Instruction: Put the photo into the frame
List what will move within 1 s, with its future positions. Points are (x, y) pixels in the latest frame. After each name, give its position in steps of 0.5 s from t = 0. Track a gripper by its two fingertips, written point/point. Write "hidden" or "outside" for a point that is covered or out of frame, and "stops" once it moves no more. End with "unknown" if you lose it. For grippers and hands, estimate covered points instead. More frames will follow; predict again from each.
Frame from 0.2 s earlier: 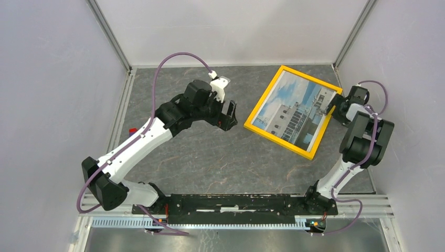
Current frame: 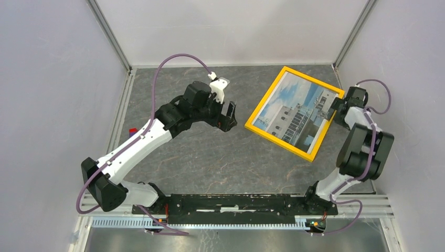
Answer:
robot's left gripper: (219, 113)/(236, 123) (212, 103)/(231, 111) (157, 84)/(179, 93)
robot's right gripper: (331, 120)/(349, 128) (285, 109)/(306, 108) (288, 105)/(310, 96)

